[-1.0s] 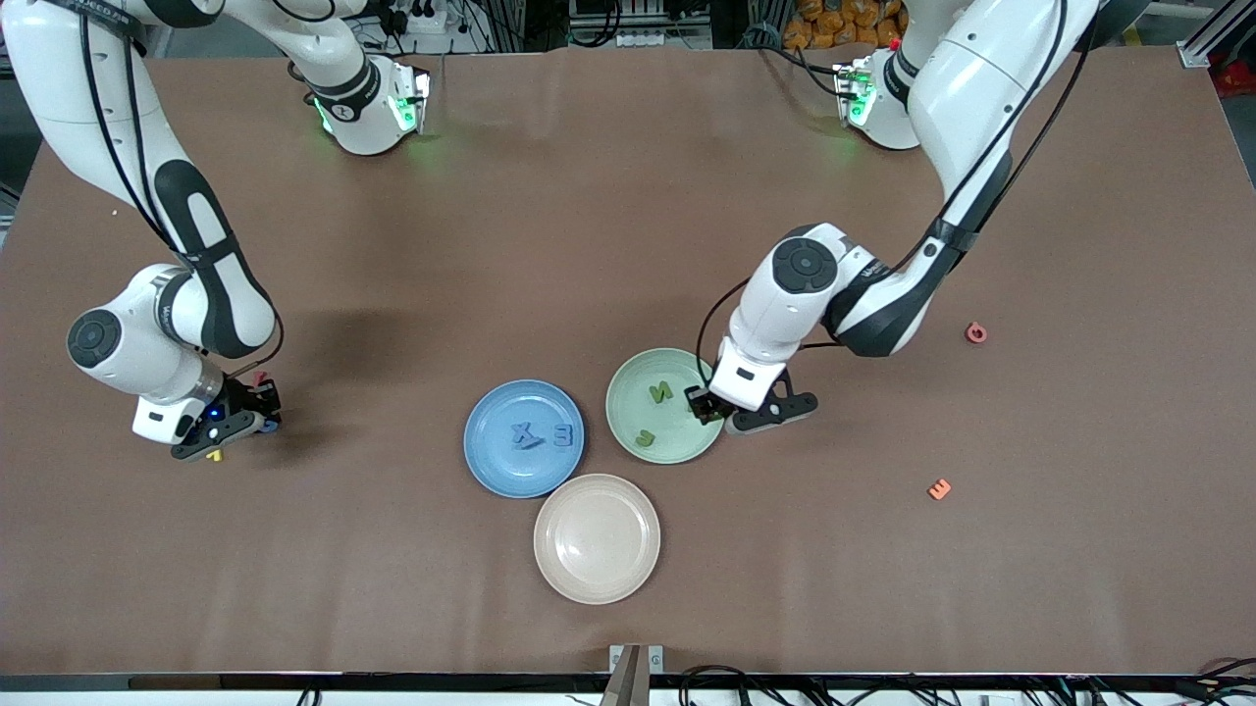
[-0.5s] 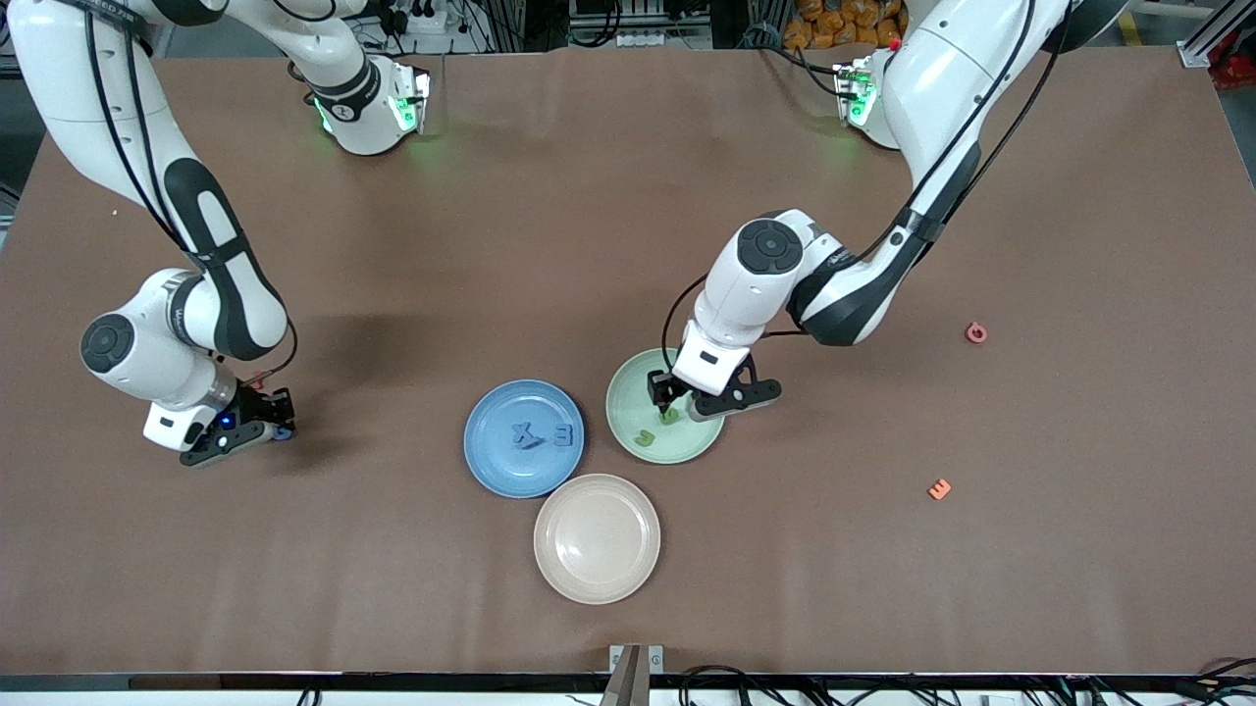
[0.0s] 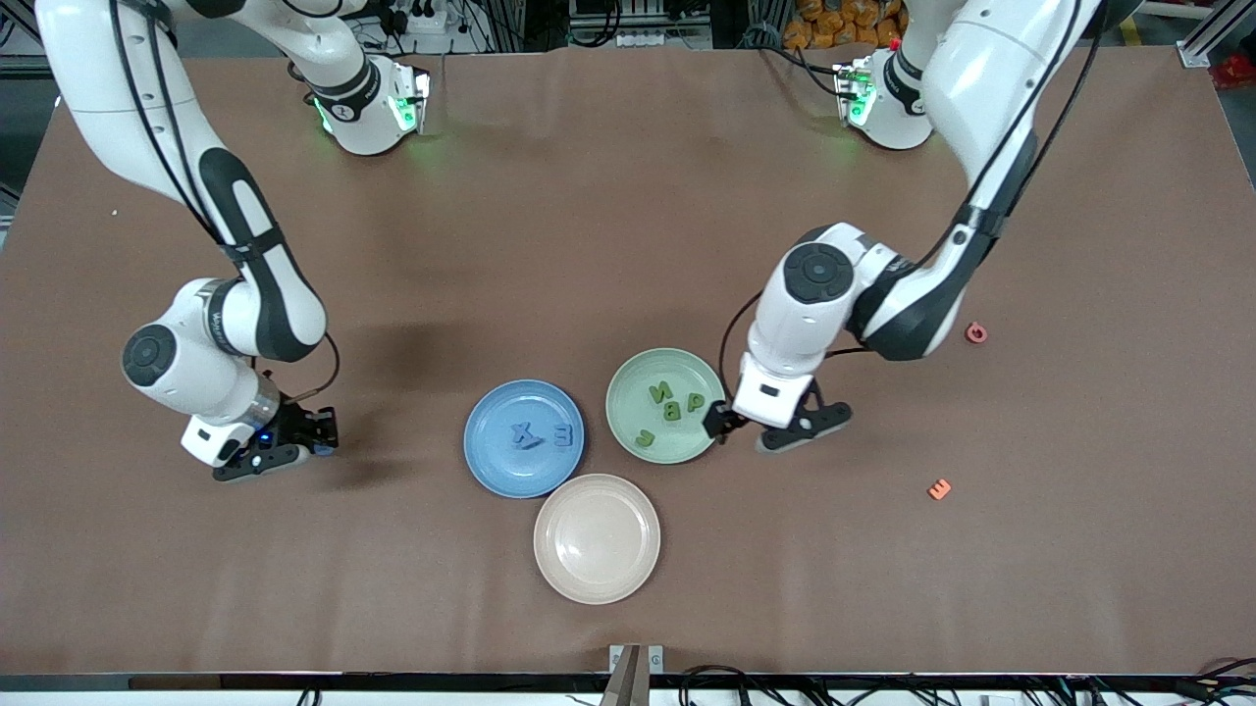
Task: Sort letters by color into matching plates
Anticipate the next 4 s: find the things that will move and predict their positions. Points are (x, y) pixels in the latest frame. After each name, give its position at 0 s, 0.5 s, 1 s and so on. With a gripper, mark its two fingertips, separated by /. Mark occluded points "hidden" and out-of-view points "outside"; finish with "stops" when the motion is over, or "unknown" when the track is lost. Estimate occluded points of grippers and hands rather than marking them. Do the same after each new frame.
blue letter G: (322, 447) (411, 447) (494, 438) (503, 442) stops
robot's left gripper: (720, 439)/(771, 419) (817, 426)/(874, 402) (827, 360)/(886, 341) (869, 317)/(930, 305) (931, 307)/(996, 299) (1003, 294)/(1077, 283) (1014, 289)/(1091, 280) (1019, 276)/(1101, 278) (1018, 270)/(1101, 272)
robot's right gripper: (317, 448)/(335, 442) (401, 448)/(420, 445) (488, 435)/(507, 434) (487, 442)/(531, 435) (404, 472)/(456, 457) (277, 485)/(332, 467) (170, 451)/(235, 432) (89, 360)/(161, 340) (63, 283)/(140, 276)

